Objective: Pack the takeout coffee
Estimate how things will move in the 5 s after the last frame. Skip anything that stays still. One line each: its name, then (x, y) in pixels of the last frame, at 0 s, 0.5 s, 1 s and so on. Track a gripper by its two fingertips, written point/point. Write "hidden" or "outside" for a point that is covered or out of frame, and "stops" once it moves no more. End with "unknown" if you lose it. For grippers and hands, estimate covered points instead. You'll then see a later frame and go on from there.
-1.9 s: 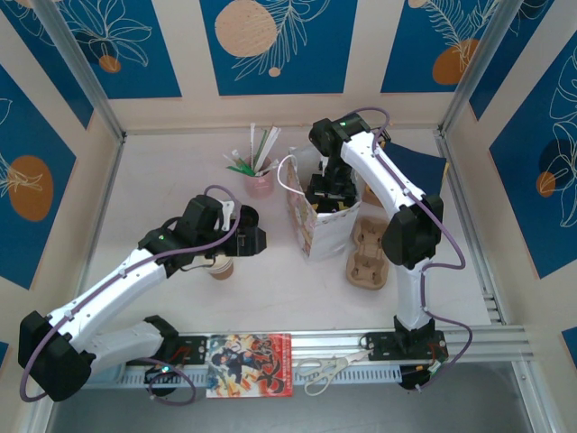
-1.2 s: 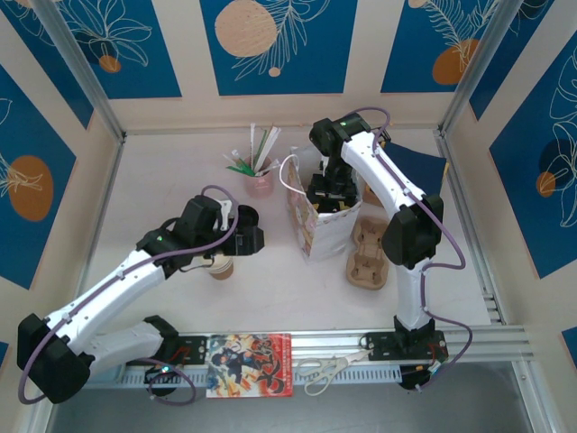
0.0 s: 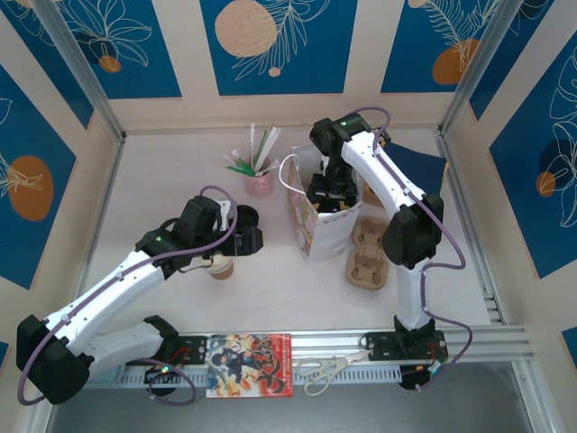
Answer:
brown coffee cup with black lid: (325, 209) (325, 209) (325, 209) (325, 209) (322, 203) (320, 195) (321, 190) (323, 186) (325, 184) (328, 183) (316, 200)
robot's right gripper: (319, 211)/(340, 212) (318, 212)/(340, 213) (318, 213)/(339, 214) (318, 212)/(339, 213) (313, 198)/(335, 199) (313, 189)/(335, 191) (320, 178)/(342, 180) (321, 177)/(344, 179) (321, 177)/(344, 179) (328, 177)/(353, 178) (318, 202)/(342, 199)

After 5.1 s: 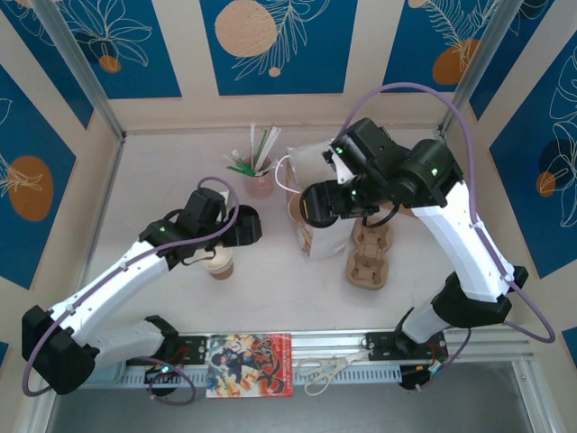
brown coffee cup with black lid: (311, 206) (283, 235) (274, 255) (277, 269) (271, 271) (272, 272) (272, 272) stops
robot's left gripper: (225, 232)/(256, 228) (196, 234)/(229, 227) (171, 239)/(206, 230) (167, 244)/(202, 235) (167, 246)/(202, 237) (167, 249)/(202, 240) (168, 249)/(203, 240) (169, 248)/(204, 239) (170, 248)/(205, 239) stops
robot's right gripper: (314, 209)/(338, 206) (281, 235)/(304, 227) (266, 254)/(287, 244) (269, 267)/(289, 257) (264, 268)/(284, 259) (265, 271)/(285, 261) (264, 271)/(286, 260) (262, 271)/(286, 259) (262, 270)/(287, 258) (261, 266)/(287, 253) (263, 263)/(289, 251)

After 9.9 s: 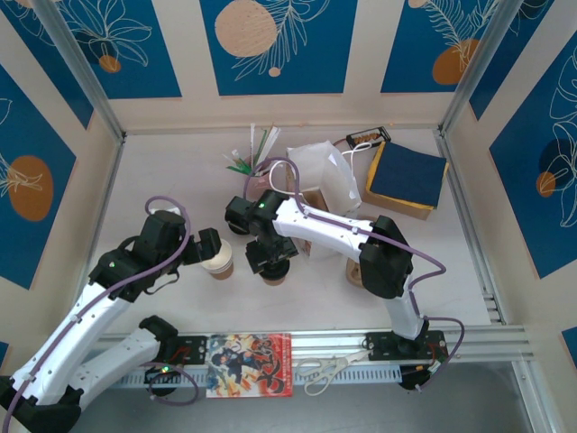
brown coffee cup with black lid: (274, 268) (274, 267) (273, 250) (279, 216) (321, 187) (337, 189) (325, 188) (318, 192) (320, 202) (322, 209) (323, 212)
robot's left gripper: (179, 246)/(212, 238) (179, 246)/(212, 238) (178, 242)/(212, 235) (186, 237)/(219, 229) (200, 232)/(231, 225) (212, 226)/(243, 220) (225, 223)/(255, 222) (227, 222)/(256, 222) (230, 222)/(259, 219) stops
robot's right gripper: (264, 268)/(286, 257) (264, 266)/(286, 255) (265, 251)/(289, 239) (271, 212)/(298, 204) (320, 185)/(348, 183) (337, 188)/(365, 186) (314, 180)/(340, 179) (310, 185)/(335, 184) (312, 197)/(337, 196) (315, 209)/(340, 207) (317, 214)/(341, 211)

